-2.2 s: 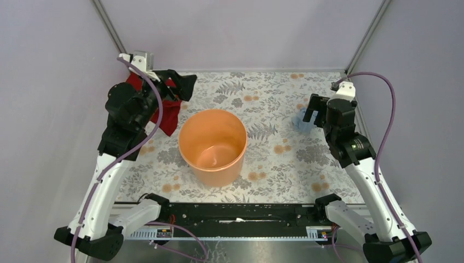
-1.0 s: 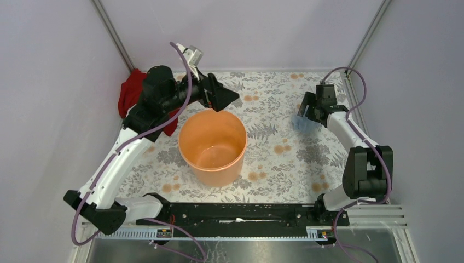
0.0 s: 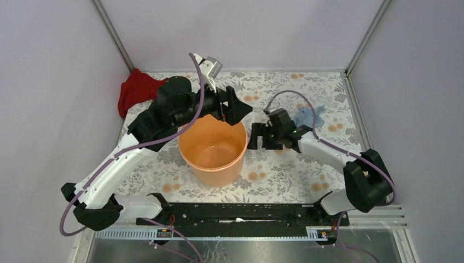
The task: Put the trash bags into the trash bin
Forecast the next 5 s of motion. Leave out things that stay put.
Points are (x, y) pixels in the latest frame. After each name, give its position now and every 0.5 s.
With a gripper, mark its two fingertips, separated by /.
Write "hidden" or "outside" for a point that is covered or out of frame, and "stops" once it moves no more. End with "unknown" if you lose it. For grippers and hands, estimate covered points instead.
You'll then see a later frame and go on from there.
orange plastic bin: (213, 147) (179, 155) (170, 156) (170, 156) (168, 155) (168, 154) (169, 151) stops
light blue trash bag: (307, 119) (307, 119) (305, 121) (293, 128) (271, 138) (257, 145) (257, 145) (257, 144) (258, 140) (259, 135) (259, 131)
robot's left gripper: (234, 96)/(252, 107) (234, 99)/(253, 109) (234, 100)/(252, 110) (235, 111)/(253, 120) (242, 113)/(260, 121) (260, 113)/(280, 120) (261, 125)/(275, 130) (264, 126)/(265, 126) (269, 105)/(269, 105) (269, 113)/(269, 113) (250, 109)/(250, 109)
robot's right gripper: (248, 147)/(265, 147) (207, 154)/(224, 151) (296, 109)/(316, 115) (280, 127)/(289, 128) (257, 138)/(275, 137) (296, 135)/(316, 141) (286, 138)/(303, 145) (277, 141)/(291, 147) (268, 133)/(277, 138) (266, 126)/(274, 127) (276, 126)/(278, 126)

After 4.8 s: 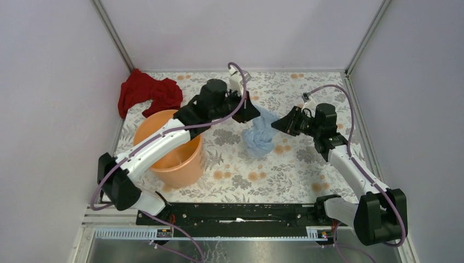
light blue trash bag: (260, 133) (257, 126) (245, 131) (251, 132) (249, 128) (253, 122) (261, 141) (262, 139) (248, 134) (239, 134) (263, 143)
robot's left gripper: (259, 113)/(259, 113) (251, 109)/(251, 109) (251, 104)/(251, 104) (257, 106)/(257, 106) (251, 105)/(251, 105) (224, 96)/(224, 96) (243, 123)/(243, 123) (239, 122)/(239, 122) (238, 113)/(238, 113) (253, 100)/(253, 100) (267, 166)/(267, 166)
robot's right gripper: (272, 124)/(273, 125) (275, 120)/(284, 122) (265, 139)/(277, 141) (254, 144)/(262, 147) (255, 139)/(255, 139) (278, 136)/(279, 136) (280, 139)/(281, 139) (283, 137)/(284, 137) (274, 145)/(289, 146) (266, 139)/(281, 141) (275, 133)/(293, 137)

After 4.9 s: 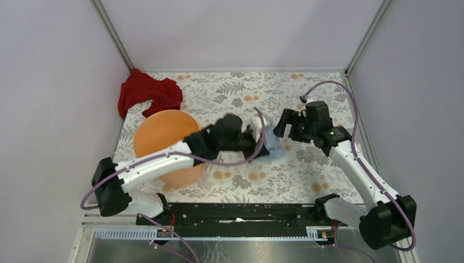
light blue trash bag: (265, 142) (254, 150) (253, 151) (253, 148) (263, 131) (266, 137) (261, 146) (260, 149) (251, 150) (250, 142) (237, 139)
robot's left gripper: (269, 152)/(269, 152) (260, 188)/(260, 188) (254, 189)/(254, 189) (253, 176)/(253, 176) (264, 116)/(264, 116) (251, 166)/(263, 179) (238, 110)/(253, 119) (238, 121)/(249, 125) (244, 122)/(244, 122) (235, 112)/(235, 112) (229, 111)/(229, 111)
robot's right gripper: (273, 132)/(291, 135) (273, 136)/(290, 140) (249, 136)/(264, 134) (256, 127)/(256, 127) (278, 73)/(278, 73) (267, 113)/(267, 113) (259, 119)/(259, 119) (258, 121)/(258, 121) (264, 120)/(278, 120) (274, 146)/(289, 151) (276, 158)/(293, 164)

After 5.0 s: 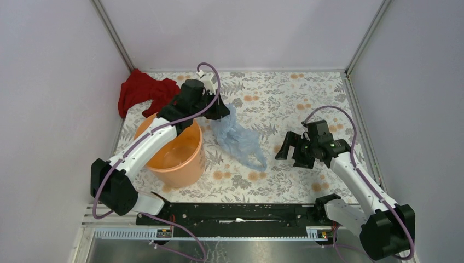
light blue trash bag: (237, 139) (240, 141) (241, 144) (248, 112) (256, 89) (263, 51) (253, 95) (276, 23) (258, 86) (260, 11) (258, 69)
robot's left gripper: (229, 111)/(229, 111) (229, 114)/(229, 114) (230, 118)/(230, 118) (231, 94)/(231, 94) (232, 67)/(232, 67) (249, 49)/(249, 49) (226, 101)/(226, 101) (228, 44)/(228, 44) (228, 111)/(228, 111) (216, 42)/(216, 42) (245, 79)/(245, 79)
robot's right gripper: (276, 158)/(293, 164) (265, 165)/(280, 169) (270, 168)/(278, 169) (288, 134)/(288, 134) (294, 77)/(294, 77) (288, 51)/(288, 51) (282, 130)/(282, 130) (324, 40)/(324, 40) (286, 126)/(286, 126) (308, 63)/(308, 63) (285, 93)/(285, 93)

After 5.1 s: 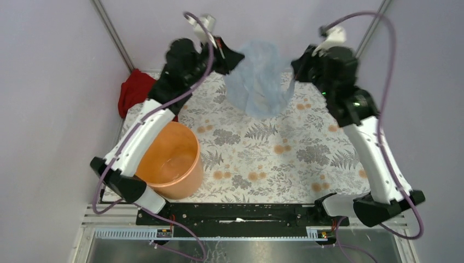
light blue trash bag: (258, 81) (254, 69) (250, 73) (249, 55) (261, 114) (271, 136) (262, 134) stops
robot's left gripper: (244, 55)/(244, 55) (225, 84)/(225, 84) (210, 45)/(210, 45) (265, 87)/(265, 87) (270, 85)/(270, 85) (260, 103)/(260, 103) (260, 105)/(260, 105) (260, 106)/(260, 106) (259, 108)/(259, 108) (261, 109)/(261, 109) (252, 115)/(264, 110)
robot's right gripper: (293, 64)/(293, 64) (287, 111)/(287, 111) (314, 66)/(314, 66) (283, 92)/(283, 92) (276, 93)/(276, 93) (267, 106)/(267, 106) (264, 118)/(277, 120) (285, 123)/(306, 125) (270, 138)/(285, 135) (247, 132)/(265, 125) (258, 124)/(258, 124)

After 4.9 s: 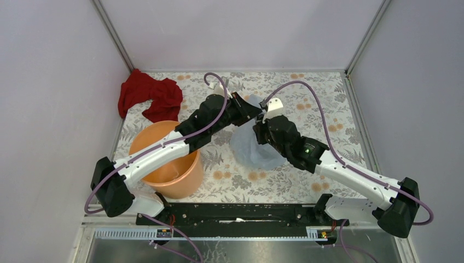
orange plastic bin: (167, 160) (167, 160) (166, 160) (165, 160) (167, 159) (192, 147) (237, 138) stops
light blue trash bag: (259, 136) (272, 133) (282, 130) (285, 130) (287, 130) (292, 117) (319, 114) (321, 102) (234, 92) (242, 107) (244, 110)
robot's left gripper: (260, 111)/(261, 110) (220, 112)/(240, 111) (201, 139)/(224, 140) (198, 140)/(221, 140) (190, 146)/(206, 146) (224, 139)/(225, 140) (265, 136)/(272, 139) (242, 118)/(264, 130) (180, 125)/(203, 129) (183, 119)/(208, 121) (213, 117)/(227, 117)
robot's right gripper: (254, 126)/(255, 126) (270, 123)/(270, 123) (278, 117)/(278, 117) (281, 117)/(281, 117) (282, 119)/(282, 119) (296, 104)/(296, 104) (317, 97)/(317, 97) (305, 68)/(305, 68) (230, 77)/(230, 77) (262, 97)/(262, 97) (257, 108)/(257, 108)

